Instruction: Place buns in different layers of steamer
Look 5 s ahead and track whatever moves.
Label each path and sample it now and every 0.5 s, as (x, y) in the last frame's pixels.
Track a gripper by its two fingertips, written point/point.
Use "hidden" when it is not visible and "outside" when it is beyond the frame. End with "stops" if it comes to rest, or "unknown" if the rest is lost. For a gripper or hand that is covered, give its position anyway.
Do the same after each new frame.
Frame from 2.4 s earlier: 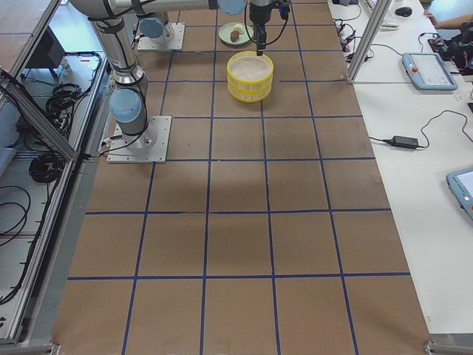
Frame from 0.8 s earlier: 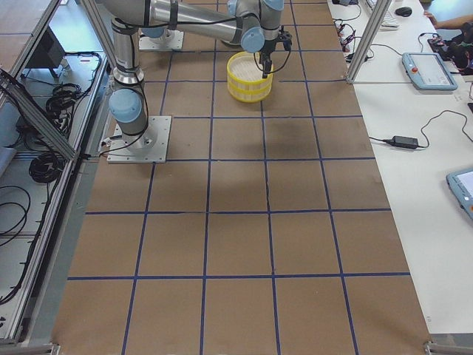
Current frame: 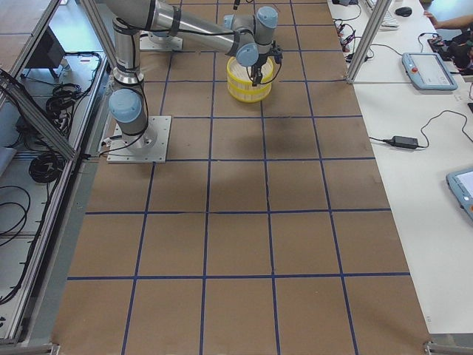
yellow steamer layer: (250, 71) (250, 70) (255, 70) (259, 82) (263, 98) (266, 113) (266, 113) (266, 112) (267, 109) (267, 97) (265, 85)
white bun: hidden hidden hidden hidden hidden (257, 14) (259, 36) (261, 51) hidden hidden hidden
robot's left gripper: (237, 3)/(236, 13) (237, 13)/(236, 22) (236, 18)/(235, 26) (235, 23)/(234, 29) (240, 20)/(240, 20) (254, 15)/(254, 16) (260, 37)/(260, 37) (248, 59)/(249, 60) (246, 51)/(249, 61) (249, 24)/(248, 36) (239, 17)/(237, 28)
robot's right gripper: (252, 78)/(254, 87) (253, 82)/(253, 85) (256, 82)/(256, 84) (267, 99)/(268, 101) (270, 124)/(271, 126) (270, 126)/(270, 127) (270, 126)/(270, 127) (269, 126)/(270, 127) (270, 124)/(270, 126) (268, 107)/(268, 109) (260, 83)/(260, 84)

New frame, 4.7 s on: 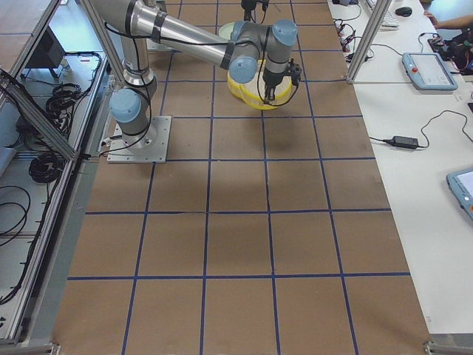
yellow steamer layer: (266, 89) (263, 81) (261, 73) (258, 69) (254, 69) (252, 70) stops
robot's left gripper: (244, 17)/(243, 28) (236, 21)/(234, 31) (234, 29)/(233, 37) (237, 30)/(236, 33) (247, 19)/(247, 20) (255, 15)/(255, 16) (258, 14)/(258, 15) (258, 21)/(258, 22) (254, 32)/(255, 32) (254, 47)/(256, 49) (252, 45)/(258, 51)
robot's right gripper: (264, 94)/(264, 95) (258, 79)/(258, 81) (258, 80)/(258, 81) (254, 80)/(254, 82) (251, 82)/(251, 84) (249, 82)/(249, 83) (248, 82)/(248, 83) (250, 80)/(250, 84) (260, 66)/(260, 79) (259, 47)/(260, 62) (252, 41)/(253, 56)

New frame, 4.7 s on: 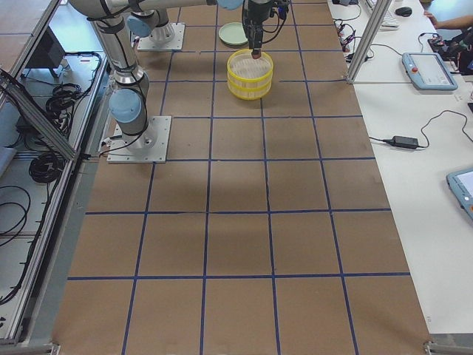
brown bun: (256, 54) (259, 65) (261, 72) stops
robot's left gripper: (252, 48)/(257, 52) (254, 42)/(259, 49) (258, 25)/(259, 33) outside/(251, 1) outside outside outside outside outside outside outside

